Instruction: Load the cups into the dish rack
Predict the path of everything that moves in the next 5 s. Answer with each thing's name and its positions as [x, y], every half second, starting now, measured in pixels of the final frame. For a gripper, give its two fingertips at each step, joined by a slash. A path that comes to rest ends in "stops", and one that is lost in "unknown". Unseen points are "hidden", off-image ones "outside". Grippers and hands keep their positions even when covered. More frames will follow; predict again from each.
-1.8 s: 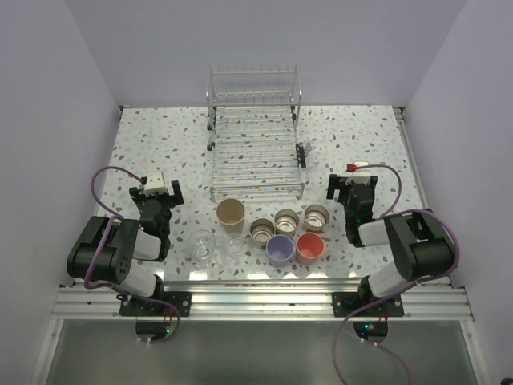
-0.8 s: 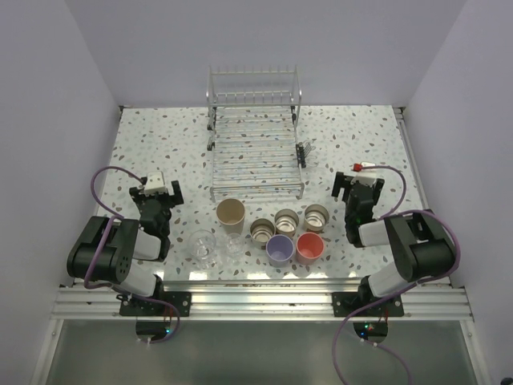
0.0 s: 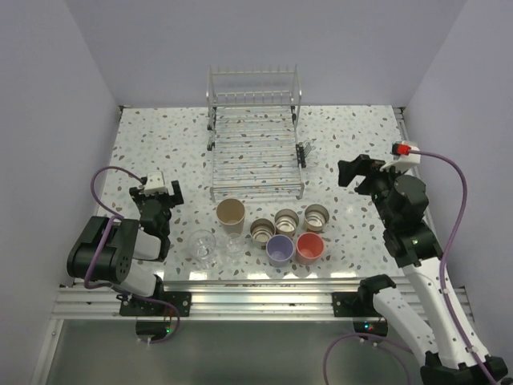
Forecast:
large clear glass: [202, 246] [202, 246] [202, 246] [202, 246] [202, 246] [202, 246] [202, 246] [205, 246] [202, 231] [215, 186] [242, 159]
robot's left gripper: [146, 186]/[173, 182] [141, 166]/[168, 158] [172, 162]/[194, 158] [202, 198]/[222, 200] [189, 208]/[211, 208] [173, 220]/[203, 217] [176, 239]/[201, 238] [187, 248]/[195, 247] [189, 242]/[189, 242] [185, 182]/[185, 182] [237, 159]/[237, 159]
robot's right gripper: [341, 161]/[370, 164] [334, 181]/[360, 185] [336, 188]/[361, 195] [336, 195]/[362, 203] [336, 196]/[362, 204] [336, 198]/[362, 206] [335, 200]/[361, 207] [332, 204]/[357, 210] [330, 205]/[355, 211] [314, 182]/[335, 188] [301, 140]/[299, 153]

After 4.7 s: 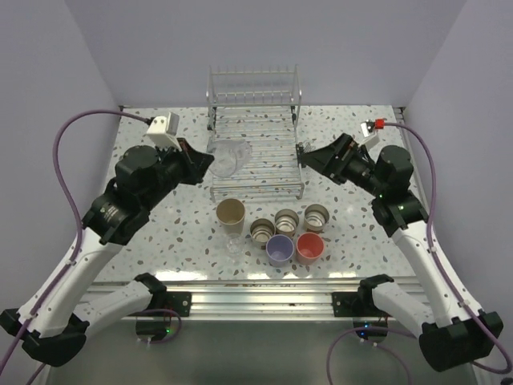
large clear glass: [230, 156] [252, 161] [266, 164] [268, 165] [268, 166] [266, 164] [271, 136] hidden hidden hidden hidden
robot's left gripper: [212, 156]/[212, 156] [245, 161]/[245, 161] [250, 162]/[250, 162] [252, 162]/[252, 162] [253, 161]/[253, 161] [245, 157]/[255, 164] [197, 172]/[223, 171] [178, 199]/[206, 200] stops
robot's right gripper: [300, 155]/[312, 163] [307, 135]/[300, 148] [294, 142]/[288, 156] [283, 146]/[276, 157] [276, 147]/[272, 156] [271, 149]/[274, 157] [271, 117]/[289, 122] [265, 124]/[285, 125] [276, 123]/[294, 126] [278, 118]/[296, 121] [273, 118]/[294, 121]

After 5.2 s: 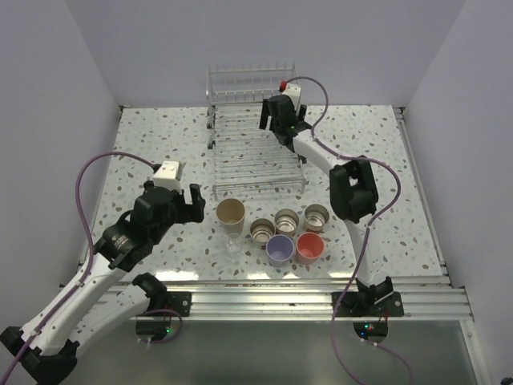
tall beige cup: [231, 216] [231, 216] [231, 216] [230, 215] [229, 203] [232, 175] [239, 162] [241, 164] [238, 162] [240, 146] [246, 128]
robot's left gripper: [175, 198]/[203, 201] [174, 197]/[202, 200] [181, 199]/[209, 203] [206, 205]/[225, 206] [216, 207]/[216, 207] [209, 159]/[209, 159] [215, 156]/[215, 156] [217, 158]/[217, 158] [215, 157]/[215, 157] [208, 155]/[218, 153] [165, 185]/[194, 177]
robot's right gripper: [268, 120]/[293, 124] [283, 107]/[311, 112] [281, 136]/[310, 140] [288, 169]/[317, 171] [299, 173]/[328, 176] [277, 165]/[297, 171] [275, 142]/[277, 154] [263, 141]/[260, 154] [257, 145]/[254, 154] [253, 144]/[255, 152] [257, 101]/[277, 105]

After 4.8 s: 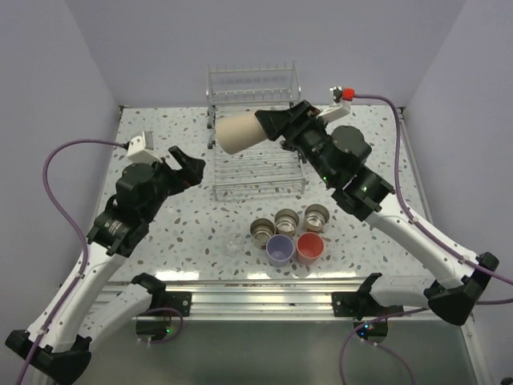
tall beige cup: [244, 132] [249, 126] [252, 129] [254, 136] [257, 132] stops
white and brown metal cup: [262, 232] [262, 232] [262, 232] [262, 232] [262, 232] [262, 232] [262, 232] [262, 232] [262, 232] [262, 230] [260, 214]
robot's left gripper: [176, 171]/[202, 162] [151, 198]/[181, 193] [140, 199]/[170, 192] [137, 199]/[167, 191] [137, 199]/[167, 192] [137, 199]/[168, 192] [139, 199]/[169, 192] [180, 193]/[207, 193] [236, 210]/[258, 217] [249, 217]/[256, 219] [250, 213]/[250, 213]
robot's right gripper: [259, 112]/[274, 118] [244, 119]/[264, 116] [247, 108]/[266, 106] [247, 121]/[264, 119] [253, 115]/[271, 116] [248, 115]/[272, 116] [245, 119]/[272, 119] [281, 149]/[311, 148] [312, 183]/[341, 185] [310, 187]/[340, 188] [304, 188]/[333, 190]

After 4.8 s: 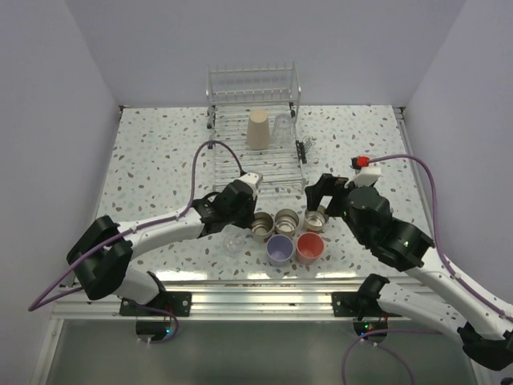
white and brown metal cup: [261, 226] [257, 189] [252, 198] [252, 197] [253, 195] [256, 191] [260, 179] [233, 151] hidden hidden hidden
robot's left gripper: [253, 218]/[253, 218] [242, 181]/[242, 181] [234, 192]/[234, 192] [230, 190]/[230, 190] [238, 187]/[238, 187] [236, 187]/[236, 187] [221, 179]/[241, 186] [178, 198]/[209, 201] [169, 199]/[200, 203] stops
robot's right gripper: [307, 187]/[337, 189] [286, 183]/[308, 184] [268, 181]/[272, 188] [272, 179]/[268, 188] [262, 183]/[258, 193] [260, 184]/[256, 191] [262, 179]/[267, 184] [227, 128]/[252, 127] [213, 130]/[234, 125] [227, 123]/[247, 120] [221, 132]/[240, 128]

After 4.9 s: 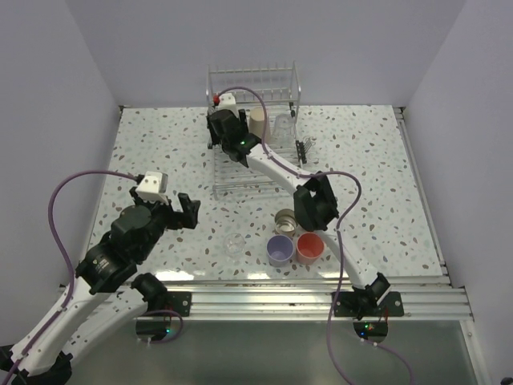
small clear glass: [234, 245] [234, 245] [234, 245] [234, 245] [234, 245] [234, 245] [234, 245] [239, 225] [242, 202] [240, 190] [234, 193]
robot's left gripper: [168, 196]/[198, 201] [165, 197]/[196, 201] [165, 197]/[196, 201] [166, 197]/[196, 200] [188, 199]/[216, 207] [220, 223]/[236, 229] [221, 233]/[233, 237] [225, 238]/[225, 238] [236, 185]/[236, 185] [235, 186]/[235, 186] [227, 189]/[227, 189]
robot's right gripper: [221, 131]/[240, 127] [221, 129]/[242, 125] [218, 135]/[242, 130] [216, 133]/[246, 127] [243, 160]/[274, 154] [300, 178]/[329, 176] [297, 189]/[326, 187] [296, 194]/[325, 192] [267, 183]/[283, 185] [251, 173]/[256, 177] [247, 173]/[252, 178]

